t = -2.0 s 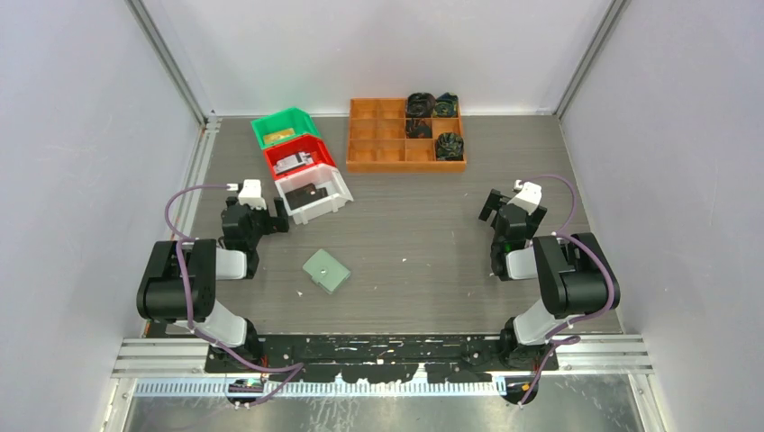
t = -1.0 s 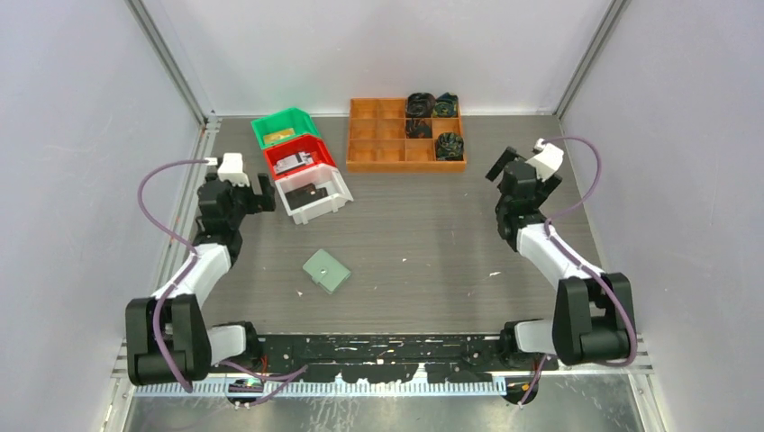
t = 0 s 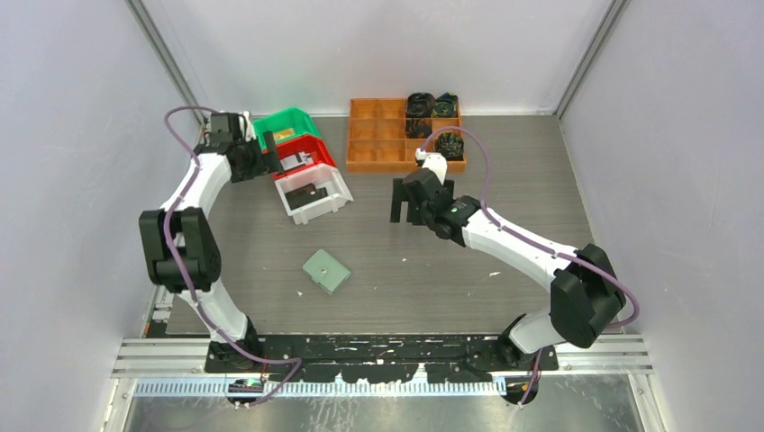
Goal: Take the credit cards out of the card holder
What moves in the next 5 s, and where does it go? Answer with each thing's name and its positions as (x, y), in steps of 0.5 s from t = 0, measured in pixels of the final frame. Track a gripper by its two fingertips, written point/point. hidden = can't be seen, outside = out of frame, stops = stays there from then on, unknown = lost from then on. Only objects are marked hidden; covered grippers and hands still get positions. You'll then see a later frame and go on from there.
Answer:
pale green card holder: (326, 271) (326, 271) (326, 271) (326, 271) (326, 271) (333, 292) stops
green bin: (285, 130) (285, 130) (289, 130) (295, 155) (307, 190) (347, 232) (355, 241) (358, 240) (390, 227) (427, 210) (442, 197)
red bin: (298, 159) (298, 159) (294, 161) (281, 185) (271, 217) (300, 241) (307, 246) (309, 245) (341, 228) (382, 205) (395, 192)
white bin: (313, 193) (313, 193) (299, 199) (267, 219) (234, 242) (253, 248) (259, 249) (261, 250) (295, 229) (337, 199) (351, 187)
robot's left gripper: (252, 176)/(280, 169) (261, 171)/(276, 167) (260, 169)/(265, 168) (238, 174)/(242, 176) (247, 192)/(250, 195) (293, 209)/(294, 216) (282, 166)/(300, 194) (237, 197)/(266, 214) (238, 210)/(268, 225) (243, 212)/(273, 227) (245, 222)/(274, 236)
robot's right gripper: (398, 210)/(432, 210) (392, 220)/(426, 216) (389, 225)/(423, 219) (389, 226)/(423, 219) (391, 228)/(425, 222) (392, 228)/(426, 223) (378, 228)/(409, 224) (372, 220)/(379, 219) (400, 207)/(406, 208) (460, 191)/(465, 192) (459, 152)/(472, 156)

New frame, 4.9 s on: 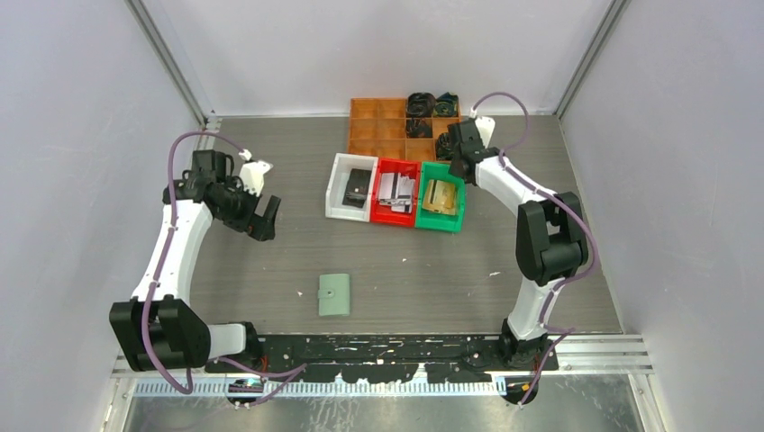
pale green card holder: (334, 295) (334, 295) (334, 295) hidden hidden hidden (349, 288) (349, 287) (348, 286) (347, 280) (347, 274)
robot's left gripper: (244, 221)/(274, 235) (244, 223)/(274, 237) (233, 213)/(265, 224) (234, 214)/(266, 225) (235, 214)/(267, 225) (237, 214)/(268, 225) (238, 214)/(269, 225) (240, 216)/(271, 226) (241, 216)/(271, 226) (261, 234)/(287, 239) (278, 223)/(301, 222)
robot's right gripper: (461, 170)/(470, 173) (409, 155)/(443, 159) (315, 284)/(345, 263) (320, 309)/(346, 284) (345, 305)/(373, 283) (335, 307)/(364, 287) (338, 294)/(366, 272) (335, 300)/(361, 279) (339, 299)/(364, 278) (345, 294)/(364, 278) (324, 256)/(351, 242)

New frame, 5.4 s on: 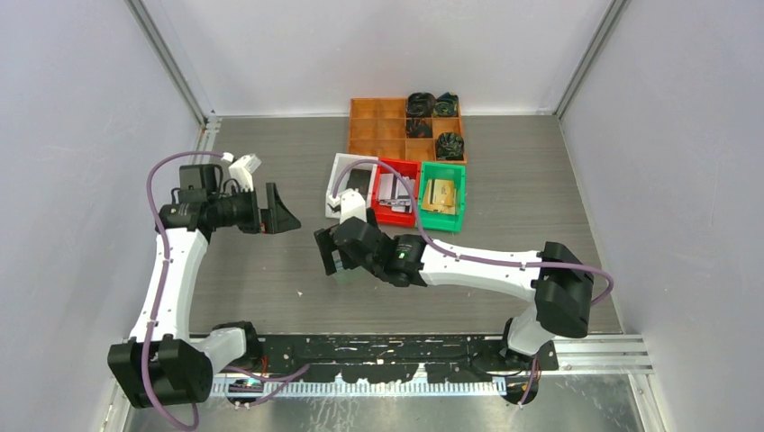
pale green card holder: (347, 268) (347, 268) (346, 269) (347, 269) (350, 267) (322, 244) (290, 222) (275, 209) (270, 202) stops
robot's left gripper: (275, 222)/(299, 223) (272, 219)/(297, 222) (269, 215)/(294, 220) (267, 216)/(293, 221) (265, 217)/(291, 221) (268, 207)/(293, 198) (269, 207)/(293, 191) (277, 201)/(289, 189) (278, 193)/(283, 188) (275, 180)/(280, 179) (285, 191)/(288, 194)
robot's right gripper: (325, 254)/(357, 239) (353, 277)/(374, 250) (355, 276)/(364, 248) (347, 278)/(353, 252) (344, 268)/(346, 261) (310, 243)/(313, 234) (283, 226)/(287, 219) (261, 218)/(264, 213) (259, 228)/(268, 211) (288, 257)/(309, 215) (303, 236)/(308, 221)

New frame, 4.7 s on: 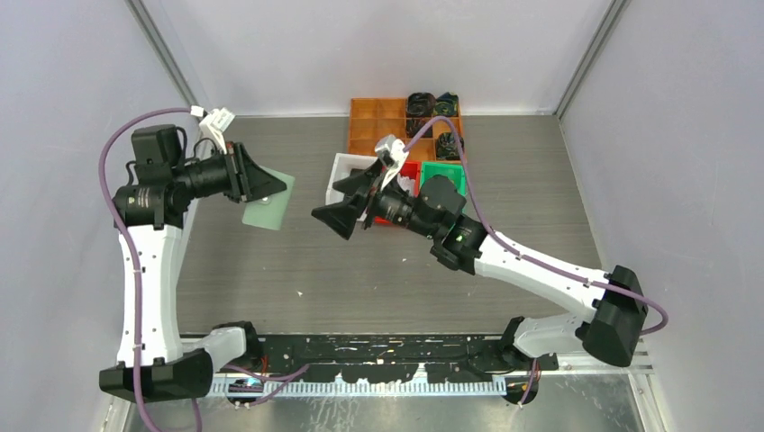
pale green card holder: (269, 199) (275, 200) (282, 200) (291, 203) (307, 226) (323, 248) (319, 254) (313, 254) (309, 232) (309, 213) (310, 210)
robot's left gripper: (280, 183)/(285, 184) (284, 184)/(287, 187) (281, 176)/(284, 178) (280, 186)/(288, 193) (291, 213)/(297, 224) (298, 228)/(309, 248) (298, 231)/(309, 255) (305, 247)/(307, 252) (296, 222)/(300, 225) (298, 209)/(303, 210) (299, 207)/(304, 207)
robot's right gripper: (310, 215)/(329, 189) (295, 233)/(296, 223) (276, 218)/(274, 214) (301, 220)/(302, 217) (325, 249)/(327, 244) (335, 259)/(337, 253) (334, 268)/(335, 263) (328, 265)/(329, 257) (338, 198)/(350, 189) (309, 213)/(316, 211) (310, 220)/(318, 218)

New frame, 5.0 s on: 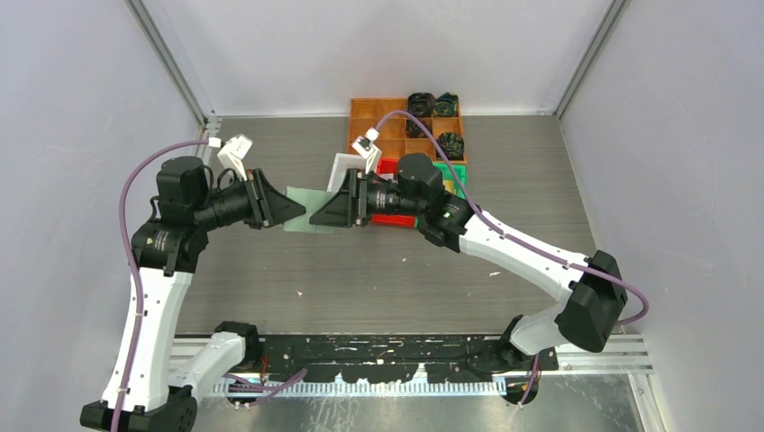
pale green card holder: (310, 210) (304, 201) (305, 197) (307, 190) (310, 183) (311, 179) (312, 175) (309, 170) stops
robot's left gripper: (300, 207)/(304, 207) (296, 195)/(300, 195) (298, 193)/(302, 194) (296, 184)/(300, 185) (299, 176)/(302, 176) (300, 174)/(303, 174) (299, 171)/(302, 171) (299, 166)/(300, 164) stops
robot's right gripper: (310, 221)/(317, 219) (303, 209)/(306, 210) (289, 220)/(290, 219) (307, 227)/(315, 223) (325, 221)/(332, 222) (322, 189)/(321, 195) (299, 201)/(298, 204) (306, 200)/(305, 201) (306, 197)/(305, 198) (308, 193)/(305, 194) (304, 186)/(300, 186)

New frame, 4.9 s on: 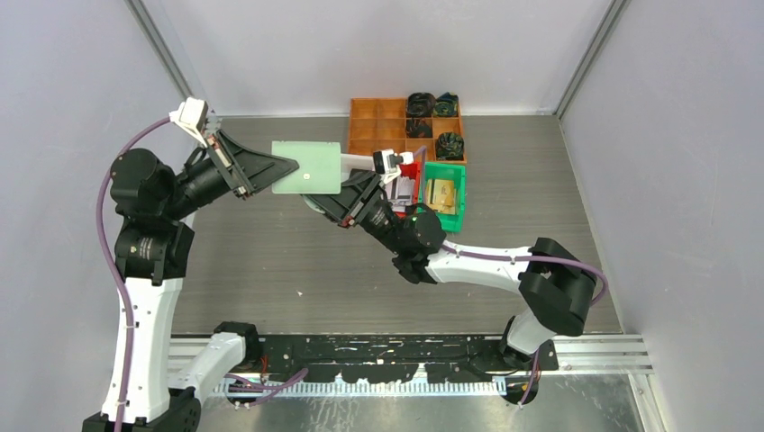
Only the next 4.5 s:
pale green card holder: (306, 167) (321, 183) (337, 232) (328, 261) (313, 289) (299, 300) (308, 300) (309, 303) (311, 258) (314, 208)
robot's left gripper: (295, 164)/(296, 162) (271, 176)/(297, 191) (273, 211)/(297, 246) (283, 236)/(298, 279) (295, 246)/(303, 296) (298, 271)/(302, 322) (298, 286)/(300, 302) (298, 283)/(298, 285) (298, 244)/(298, 245) (300, 203)/(300, 204)
robot's right gripper: (304, 186)/(300, 186) (312, 190)/(312, 190) (342, 258)/(343, 258) (332, 289)/(332, 289) (309, 307)/(309, 307) (301, 311)/(301, 311) (310, 302)/(310, 302) (313, 302)/(312, 293) (348, 234)/(362, 207) (359, 255)/(369, 222)

